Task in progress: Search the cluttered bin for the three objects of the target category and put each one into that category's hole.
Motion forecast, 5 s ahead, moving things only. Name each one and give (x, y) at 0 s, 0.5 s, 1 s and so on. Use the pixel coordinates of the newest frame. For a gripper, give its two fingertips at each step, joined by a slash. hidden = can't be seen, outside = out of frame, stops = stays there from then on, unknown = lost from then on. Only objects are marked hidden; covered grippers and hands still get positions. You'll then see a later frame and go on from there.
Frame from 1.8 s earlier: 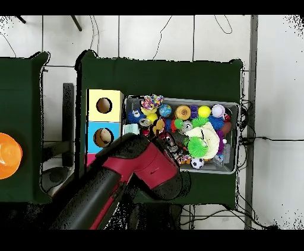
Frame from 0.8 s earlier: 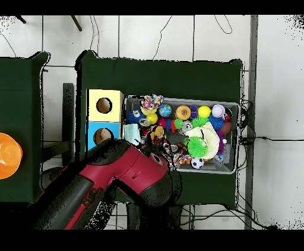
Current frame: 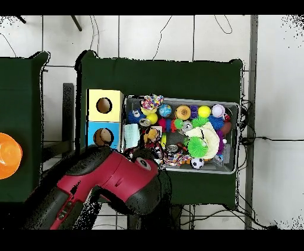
small tan plush toy: (151, 135) (141, 138) (131, 140) (120, 144) (118, 151) (116, 157) (111, 163) (110, 165) (110, 166) (103, 169) (99, 168)
gripper: (148, 138)/(148, 138) (139, 140)/(139, 140) (127, 143)/(127, 143) (116, 147)/(116, 147) (114, 151)/(114, 151) (114, 158)/(114, 158) (109, 164)/(109, 164) (107, 167)/(107, 167) (108, 166)/(108, 166) (101, 170)/(101, 170) (97, 170)/(97, 170)

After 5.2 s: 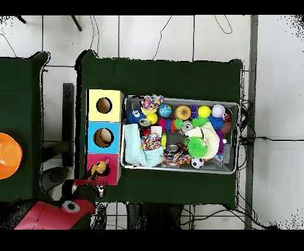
small tan plush toy: (98, 168) (97, 167) (105, 167) (103, 169) (95, 170) (96, 170) (100, 168) (104, 167) (104, 166) (102, 167) (101, 167)
gripper: (95, 170)/(95, 170) (94, 168)/(94, 168) (103, 168)/(103, 168) (100, 170)/(100, 170) (92, 172)/(92, 172) (93, 171)/(93, 171) (98, 168)/(98, 168) (104, 165)/(104, 165) (105, 164)/(105, 164) (100, 166)/(100, 166) (100, 166)/(100, 166)

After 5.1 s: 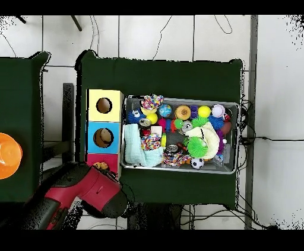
gripper: (100, 166)/(100, 166) (95, 165)/(104, 166) (96, 166)/(106, 167) (103, 169)/(114, 170) (120, 170)/(130, 171) (137, 167)/(148, 169) (156, 158)/(167, 161) (165, 152)/(176, 155) (173, 150)/(184, 153) (183, 151)/(193, 153) (192, 151)/(202, 153)

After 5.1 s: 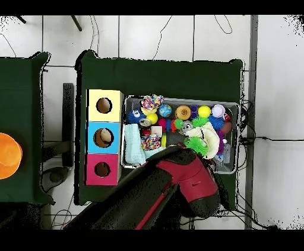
gripper: (193, 151)/(203, 153) (190, 147)/(201, 149) (190, 145)/(200, 146) (190, 141)/(199, 143) (188, 137)/(197, 139) (188, 138)/(198, 139) (186, 142)/(195, 141) (189, 146)/(198, 144) (199, 147)/(199, 147) (200, 147)/(200, 147) (202, 140)/(202, 140)

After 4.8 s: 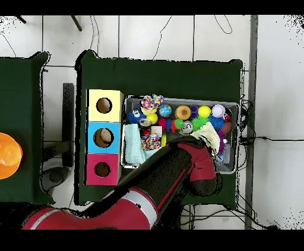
green spiky ball with eyes: hidden (192, 135) (181, 127) (175, 125) (163, 125) (151, 123) (148, 123) (152, 116) (171, 119) stops
multicolored patterned cloth: (152, 102) (152, 102) (152, 102) (152, 102) (152, 102) (152, 102) (152, 102) (153, 101) (164, 106) stops
gripper: (202, 144)/(202, 144) (197, 135)/(197, 135) (186, 126)/(186, 126) (177, 121)/(177, 121) (165, 123)/(165, 123) (154, 121)/(154, 121) (150, 120)/(150, 120) (146, 121)/(155, 120) (148, 122)/(158, 120) (170, 128)/(181, 127) (191, 135)/(202, 134)

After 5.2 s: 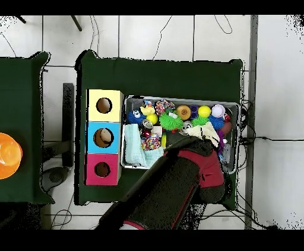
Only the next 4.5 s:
cream cloth: (204, 140) (204, 140) (204, 140) (204, 140) (204, 140) (204, 140) (204, 139) (203, 138) (201, 136) (191, 128)
gripper: (196, 136)/(207, 135) (205, 138)/(216, 138) (216, 141)/(226, 142) (211, 139)/(221, 139) (204, 136)/(213, 136) (200, 139)/(209, 140) (201, 141)/(201, 141) (200, 140)/(200, 140) (189, 131)/(189, 131) (175, 125)/(175, 125)

